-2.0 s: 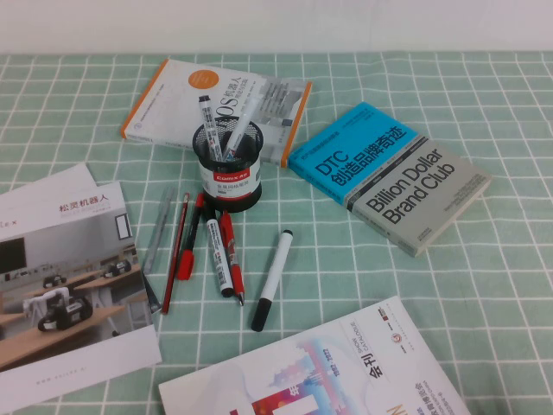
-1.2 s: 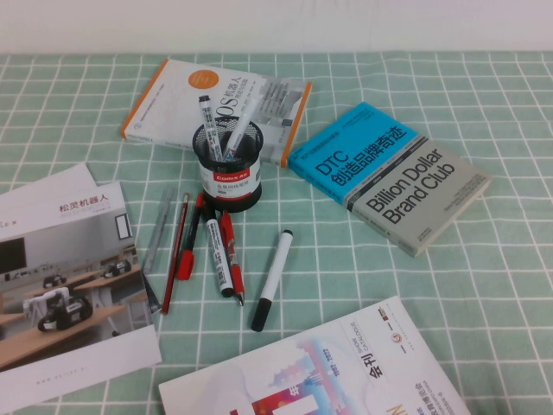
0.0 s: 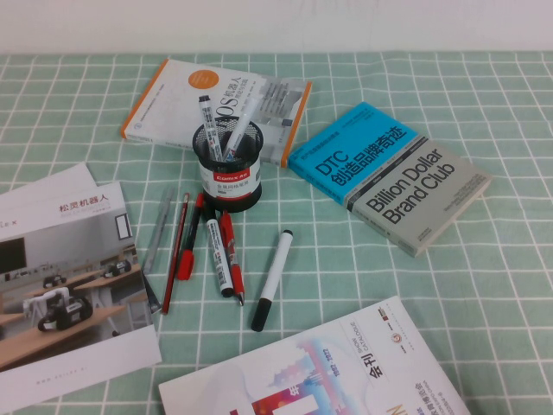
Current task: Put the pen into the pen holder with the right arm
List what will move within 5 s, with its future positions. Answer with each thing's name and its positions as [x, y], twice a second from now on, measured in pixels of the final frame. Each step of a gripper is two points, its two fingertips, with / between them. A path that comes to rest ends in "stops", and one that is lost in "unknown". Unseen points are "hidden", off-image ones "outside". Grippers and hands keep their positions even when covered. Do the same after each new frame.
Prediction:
white marker with black cap: [273, 280] [273, 280] [273, 280] [273, 280] [273, 280] [273, 280] [273, 280] [276, 283] [284, 290] [280, 239] [266, 148]
robot's right gripper: outside outside [530, 321]/[530, 321] [445, 284]/[445, 284] [276, 258]/[296, 260] [259, 256]/[289, 262] [267, 268]/[296, 274] [268, 268]/[291, 272] [275, 277]/[286, 278] [307, 240]/[320, 239] [284, 114]/[295, 111]

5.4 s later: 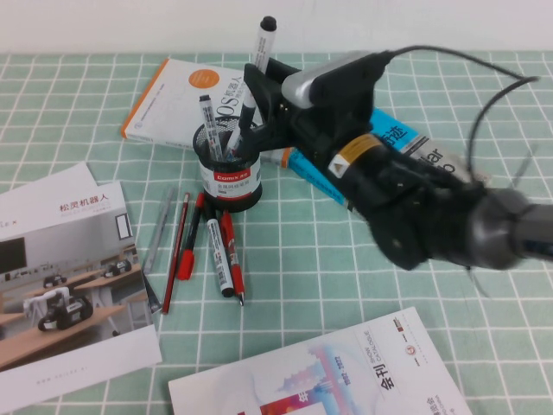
white marker with black cap: [256, 76] [244, 105] [233, 132] [228, 146] stops
robot's right gripper: [250, 70]/[262, 66] [230, 98]/[241, 94] [231, 117]/[242, 113] [226, 116]/[255, 106] [312, 115]/[312, 114] [469, 248]/[469, 248] outside outside outside outside outside

